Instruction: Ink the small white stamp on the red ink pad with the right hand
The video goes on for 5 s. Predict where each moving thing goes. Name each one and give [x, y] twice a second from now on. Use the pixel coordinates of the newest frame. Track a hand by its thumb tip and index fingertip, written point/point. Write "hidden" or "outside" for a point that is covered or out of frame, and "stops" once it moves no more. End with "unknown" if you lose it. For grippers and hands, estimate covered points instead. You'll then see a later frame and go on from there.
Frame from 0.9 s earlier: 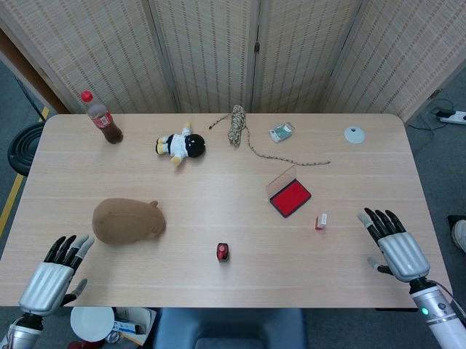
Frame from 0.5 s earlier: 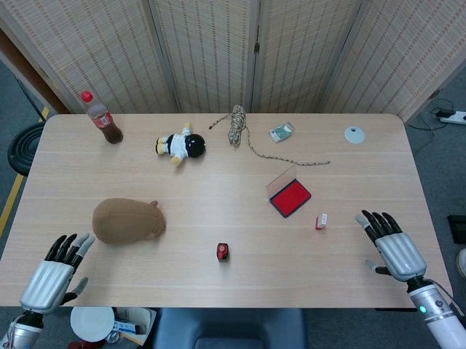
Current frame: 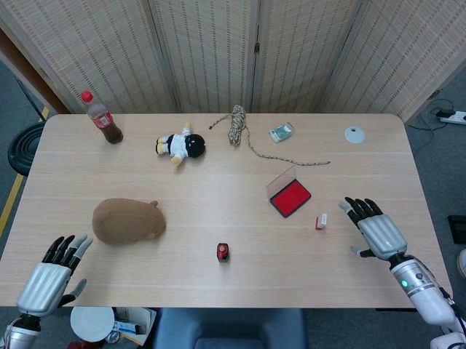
small white stamp: [321, 222] [321, 222] [321, 222] [321, 222] [321, 222] [321, 222] [322, 221] [321, 221] [320, 217] [315, 207] [302, 198]
left robot hand: [84, 280]/[91, 239] [80, 282]/[85, 239] [79, 285]/[84, 241] [78, 286]/[84, 241] [76, 286]/[80, 241] [75, 286]/[79, 241] [75, 285]/[78, 240] [75, 284]/[77, 239] [76, 283]/[79, 238] [77, 281]/[79, 236] [73, 278]/[75, 233]
right robot hand: [352, 248]/[339, 203] [344, 245]/[339, 209] [338, 237]/[336, 207] [330, 230]/[331, 203] [325, 229]/[326, 205] [322, 226]/[322, 207] [323, 225]/[323, 210] [323, 225]/[323, 212] [322, 221]/[322, 208] [316, 212]/[318, 199] [303, 203]/[305, 190]

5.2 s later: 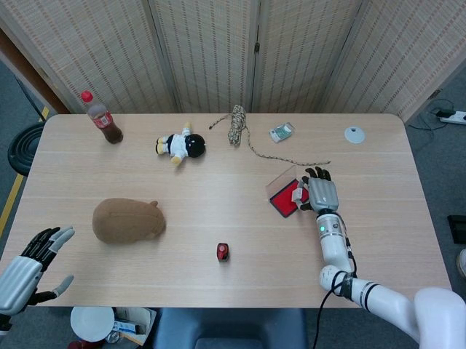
small white stamp: [297, 195] [293, 192] [294, 196] [294, 197] [295, 199] [310, 213] [308, 225] stops
right robot hand: [298, 200]/[299, 187] [294, 197]/[295, 183] [294, 201]/[296, 187] [294, 202]/[295, 188] [296, 205]/[297, 190] [312, 219]/[313, 205] [310, 230]/[311, 217] [312, 231]/[312, 217] [311, 233]/[311, 213] [315, 235]/[310, 197] [323, 236]/[320, 193]

